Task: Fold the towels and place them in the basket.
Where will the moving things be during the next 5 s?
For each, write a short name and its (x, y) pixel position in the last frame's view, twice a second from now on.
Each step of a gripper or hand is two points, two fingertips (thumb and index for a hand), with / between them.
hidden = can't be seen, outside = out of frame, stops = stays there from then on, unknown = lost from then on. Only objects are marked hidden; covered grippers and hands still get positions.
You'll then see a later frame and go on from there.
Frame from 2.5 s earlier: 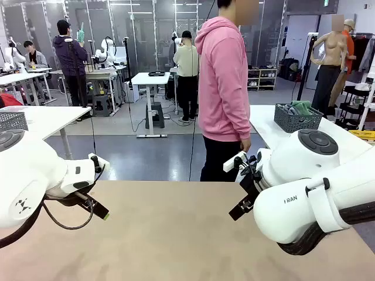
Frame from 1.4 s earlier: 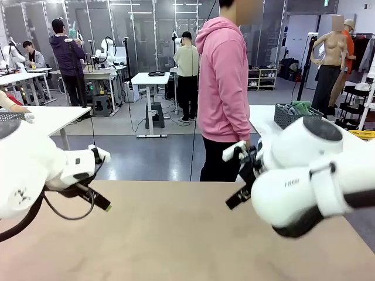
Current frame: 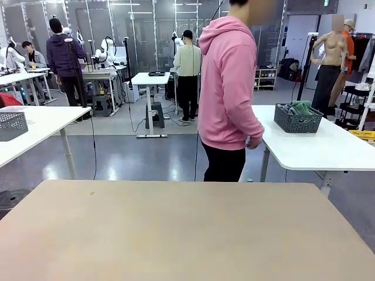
dark gray perforated basket: (298, 118) (294, 118) (290, 117) (281, 112) (286, 92) (294, 77) (296, 78) (287, 93) (279, 118) (300, 131) (341, 140)
green towel: (301, 109) (298, 109) (294, 108) (284, 105) (280, 92) (270, 102) (272, 108) (274, 112) hidden (274, 112) (274, 112)
green towel: (299, 115) (295, 115) (291, 114) (282, 109) (280, 96) (265, 104) (265, 107) (265, 109) hidden (265, 109) (265, 109)
gray towel: (290, 112) (287, 112) (284, 112) (277, 109) (280, 94) (282, 98) (281, 102) (281, 107) hidden (281, 108) (281, 108)
hand on the left: (257, 145)/(250, 149) (271, 131)/(267, 136) (284, 117)/(284, 124) (285, 106)/(286, 113) (288, 87)/(292, 92) (294, 76)/(301, 78) (295, 79)/(302, 82) (288, 90)/(295, 96) (278, 114)/(283, 122) (263, 136)/(262, 143) (218, 153)/(213, 157)
hand on the right: outside outside outside outside (278, 72)/(283, 70) (278, 70)/(284, 67) (281, 69)/(287, 67) (277, 80)/(282, 79) (272, 101)/(277, 103) (290, 114)/(295, 118) (322, 121)/(325, 126)

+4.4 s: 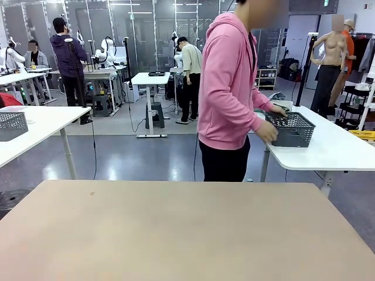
dark gray perforated basket: (289, 129) (340, 139) (347, 140) stops
green towel: (274, 112) (274, 112) (274, 112) (274, 112) (274, 112) (274, 111) (275, 106) (271, 107) (259, 114) (226, 129) (188, 145)
green towel: (265, 109) (265, 109) (265, 109) (265, 109) (263, 109) (259, 109) stops
hand on the left: (275, 131)/(275, 140) (213, 153)/(208, 157) (237, 150)/(233, 154) (252, 152)/(246, 157) (257, 156)/(248, 162) (248, 152)/(240, 157) (250, 127)/(243, 133) (265, 103)/(263, 110) (261, 98)/(261, 105) (216, 109)/(216, 115) (161, 123)/(160, 128)
hand on the right: (282, 112)/(287, 116) (322, 122)/(329, 125) (323, 116)/(312, 129) (286, 112)/(284, 118) (262, 109)/(265, 110) (260, 106)/(266, 105) (268, 91)/(273, 89) (269, 89)/(273, 87) (262, 94)/(266, 94) (243, 108)/(243, 111) (220, 124)/(217, 130)

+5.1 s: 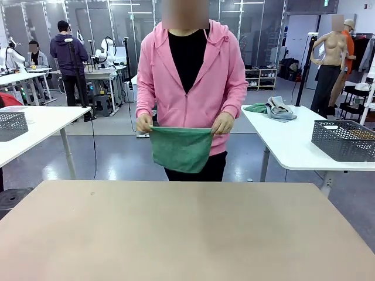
green towel: (180, 149) (169, 143) (162, 236) (167, 236) stops
hand on the left: (151, 125)/(149, 131) (120, 100)/(118, 108) (124, 187)/(123, 198) (130, 192)/(130, 202) (136, 177)/(138, 189) (139, 171)/(141, 182) (152, 179)/(149, 186) (187, 171)/(182, 177) (233, 156)/(226, 159) outside outside
hand on the right: (216, 127)/(212, 133) (220, 102)/(217, 109) (219, 190)/(217, 203) (214, 193)/(215, 204) (223, 172)/(230, 179) (227, 153)/(237, 157) (223, 146)/(229, 151) (223, 144)/(227, 148) outside outside outside
robot's left gripper: outside outside outside outside outside outside outside outside (20, 189)/(23, 160) (39, 222)/(44, 189) (39, 221)/(44, 189)
robot's right gripper: outside outside outside outside outside outside outside (364, 124)/(355, 142) (305, 179)/(309, 210) (282, 199)/(287, 233) (282, 199)/(286, 232)

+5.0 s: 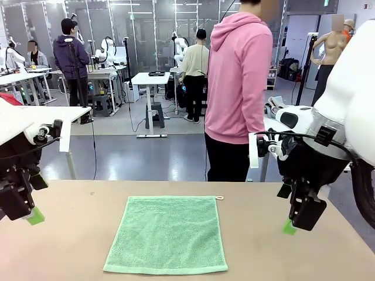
green towel: hidden hidden hidden (265, 92) (266, 115) (272, 119) (286, 115) (290, 124) (289, 128) (283, 128) (278, 129)
hand on the left: outside outside outside (276, 88)/(277, 94) (280, 99)/(279, 106) (288, 103)/(288, 110) (304, 93)/(303, 102) (293, 110)/(291, 118) (289, 116)/(287, 124) stops
hand on the right: outside outside outside (263, 76)/(268, 73) (270, 90)/(275, 90) outside (282, 85)/(288, 86) outside outside outside outside
robot's left gripper: (39, 221)/(44, 189) (50, 226)/(57, 193) (81, 252)/(90, 221) (98, 266)/(107, 236) (103, 273)/(111, 243) (103, 279)/(110, 249) outside/(112, 254) outside/(113, 257) outside/(112, 264) (110, 278)/(111, 273) (112, 274)/(112, 272)
robot's right gripper: (282, 199)/(286, 232) (271, 203)/(276, 236) (243, 218)/(246, 250) (231, 236)/(234, 267) (226, 239)/(230, 269) (224, 248)/(229, 278) (224, 254)/outside (224, 256)/outside (225, 258)/outside (225, 271)/(226, 280) (224, 270)/(225, 271)

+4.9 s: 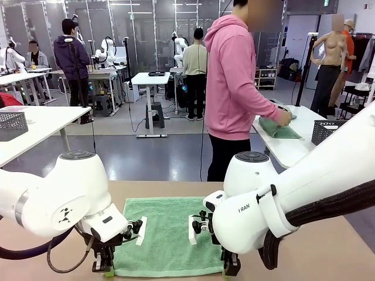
green towel: (169, 237) (167, 238) (165, 240) (163, 242) (165, 241) (167, 240) (168, 239) (167, 235) stops
robot's left gripper: (111, 276)/(112, 271) (112, 274)/(112, 273) (114, 267)/(114, 266) (108, 253)/(108, 252) (105, 243)/(105, 242) (106, 239)/(106, 238) (122, 216)/(122, 215) (120, 211)/(120, 210) (119, 209)/(119, 209) (123, 212)/(123, 211) (123, 214)/(126, 198)
robot's right gripper: (225, 269)/(225, 273) (224, 268)/(224, 270) (223, 265)/(223, 267) (216, 242)/(216, 245) (218, 237)/(218, 240) (217, 236)/(216, 239) (210, 218)/(209, 220) (212, 210)/(212, 211) (214, 209)/(214, 210) (219, 209)/(219, 211) (216, 200)/(214, 213)

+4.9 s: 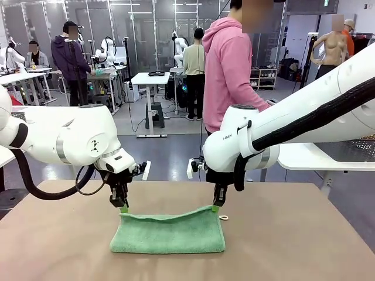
robot's left gripper: (123, 214)/(126, 202) (122, 212)/(124, 198) (121, 214)/(124, 200) (122, 213)/(124, 199) (102, 203)/(97, 189) (78, 176)/(61, 161) (67, 180)/(48, 162) stops
robot's right gripper: (216, 203)/(215, 213) (217, 200)/(215, 213) (217, 200)/(215, 213) (218, 200)/(215, 213) (229, 209)/(216, 220) (233, 210)/(211, 218) (234, 211)/(211, 219) (238, 219)/(214, 225) (236, 226)/(210, 227) (231, 233)/(209, 233) (223, 232)/(213, 232)

